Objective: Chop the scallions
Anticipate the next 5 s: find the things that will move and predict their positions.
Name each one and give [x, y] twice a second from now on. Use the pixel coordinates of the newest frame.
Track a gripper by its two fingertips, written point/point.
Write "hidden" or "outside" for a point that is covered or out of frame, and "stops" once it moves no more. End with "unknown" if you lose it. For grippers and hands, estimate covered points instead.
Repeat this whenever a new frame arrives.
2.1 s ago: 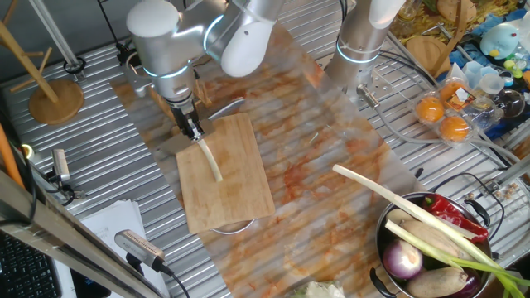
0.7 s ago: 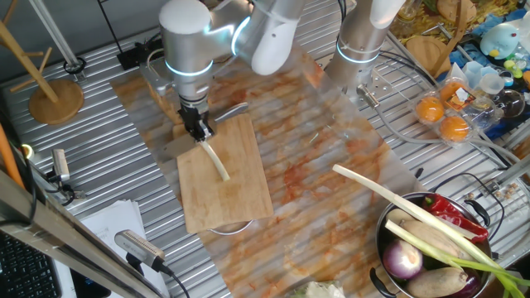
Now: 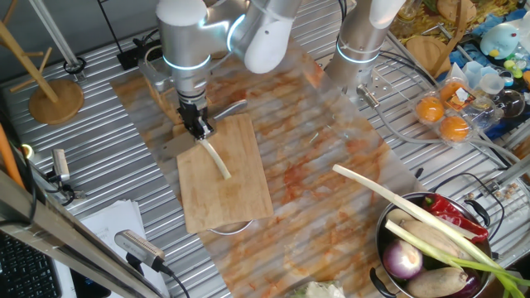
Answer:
steel cleaver knife: [200, 132] [195, 141] [193, 145] [194, 143] [197, 140] [198, 139] [198, 138] [196, 138] stops
gripper: [198, 141]/[197, 141] [192, 149]/[192, 149] [191, 154]/[191, 154] [194, 151]/[194, 151] [198, 146]/[198, 146] [199, 145]/[199, 145] [199, 145]/[199, 145] [197, 146]/[197, 145] stops

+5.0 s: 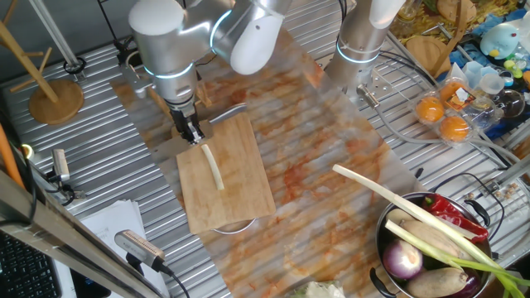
steel cleaver knife: [194, 136] [199, 138] [204, 137] [205, 139] [205, 140] [205, 140] [205, 137] [205, 130] [205, 129] [205, 131] [206, 137]
gripper: [193, 143]/[193, 143] [198, 145]/[197, 145] [202, 144]/[202, 143] [203, 147]/[203, 147] [205, 146]/[205, 146] [205, 147]/[204, 147] [204, 144]/[203, 144] [202, 137]/[202, 137] [203, 136]/[203, 136] [204, 137]/[203, 137] [204, 144]/[204, 144]

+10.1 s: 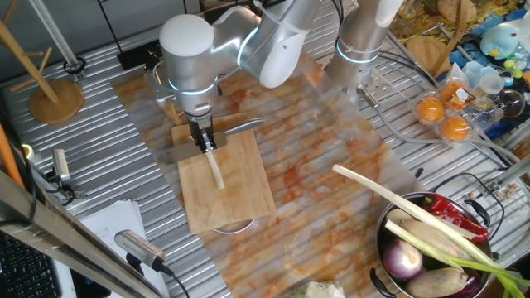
steel cleaver knife: [208, 144] [207, 143] [207, 143] [207, 143] [205, 143] [205, 142] [206, 140] [207, 138] [206, 143] [202, 144] [194, 142]

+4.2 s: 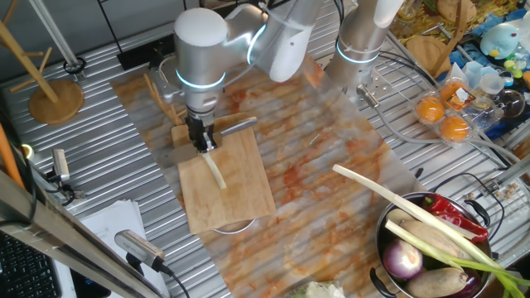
steel cleaver knife: [206, 145] [199, 143] [191, 141] [183, 139] [176, 137] [168, 135] [160, 134] [153, 132] [145, 130] [137, 128] [130, 126]
gripper: [201, 150]/[201, 150] [200, 154]/[200, 154] [202, 148]/[202, 148] [201, 147]/[200, 147] [200, 147]/[200, 147] [193, 147]/[193, 147] [180, 146]/[180, 146] [162, 143]/[161, 143] [145, 138]/[145, 138] [134, 134]/[134, 133] [129, 131]/[129, 131]

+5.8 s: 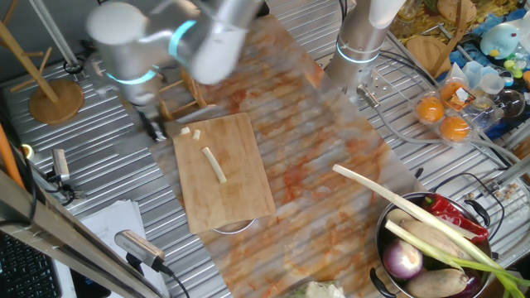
steel cleaver knife: [157, 132] [195, 147] [203, 148] [212, 150] [211, 148] [211, 147] [211, 144] [215, 138] [215, 134] [215, 139] [215, 145]
gripper: [158, 139]/[158, 139] [189, 151]/[189, 151] [207, 155]/[206, 155] [206, 156]/[206, 155] [205, 152]/[205, 152] [205, 152]/[205, 152] [205, 152]/[205, 152] [209, 145]/[209, 145] [212, 138]/[211, 138] [215, 140]/[215, 140] [212, 151]/[211, 151]

